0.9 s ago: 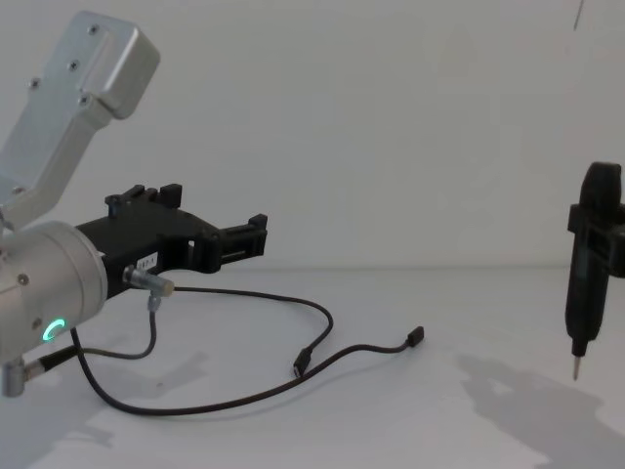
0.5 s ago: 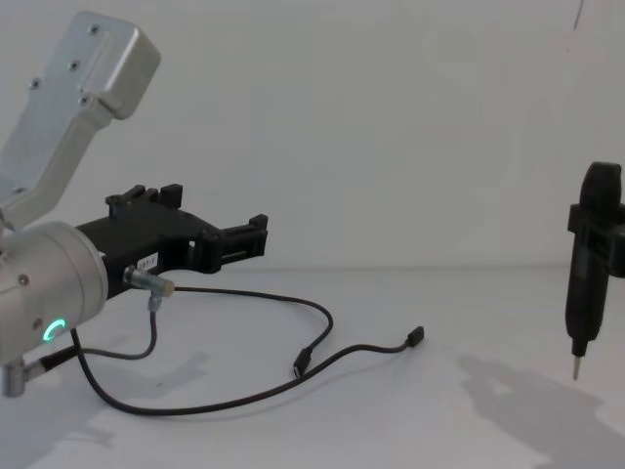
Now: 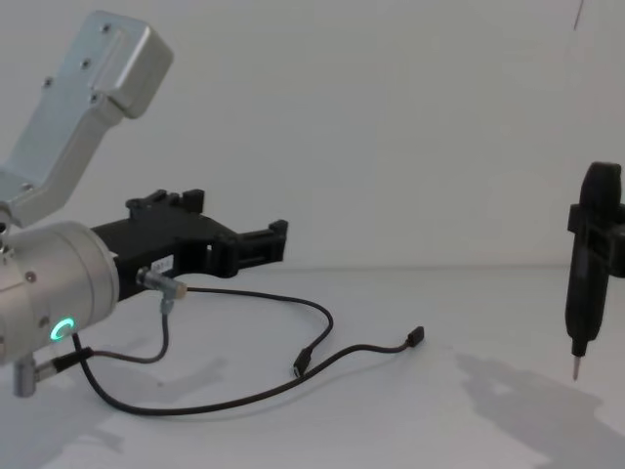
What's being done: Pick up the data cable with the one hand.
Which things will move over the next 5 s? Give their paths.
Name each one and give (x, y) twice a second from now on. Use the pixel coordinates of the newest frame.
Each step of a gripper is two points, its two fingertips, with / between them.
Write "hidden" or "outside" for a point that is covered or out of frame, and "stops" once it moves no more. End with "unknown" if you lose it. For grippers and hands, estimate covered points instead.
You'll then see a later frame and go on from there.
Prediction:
black data cable: (234, 355) (234, 355) (234, 355) (234, 355) (234, 355) (234, 355) (236, 355) (241, 347) (244, 334) (245, 328) (245, 326)
black electric screwdriver: (592, 261) (592, 261) (592, 261) (592, 261) (592, 261) (592, 261) (592, 261) (592, 261) (590, 258) (555, 196) (517, 155)
left gripper: (280, 238)/(195, 201) (345, 292)/(266, 252) (383, 337)/(310, 297) (400, 363)/(330, 323) (394, 370)/(340, 339) (377, 358)/(355, 344) (375, 353)/(362, 345) (380, 324)/(372, 318) (384, 287)/(376, 281) (383, 276)/(375, 270) (383, 273)/(375, 267)
right gripper: (580, 224)/(606, 214) (580, 224)/(606, 214) (580, 224)/(606, 214) (580, 224)/(606, 214) (580, 224)/(606, 214) (580, 224)/(606, 214) (580, 224)/(606, 214) (580, 224)/(606, 214) (578, 221)/(605, 212) (543, 160)/(576, 156) (508, 117)/(540, 116)

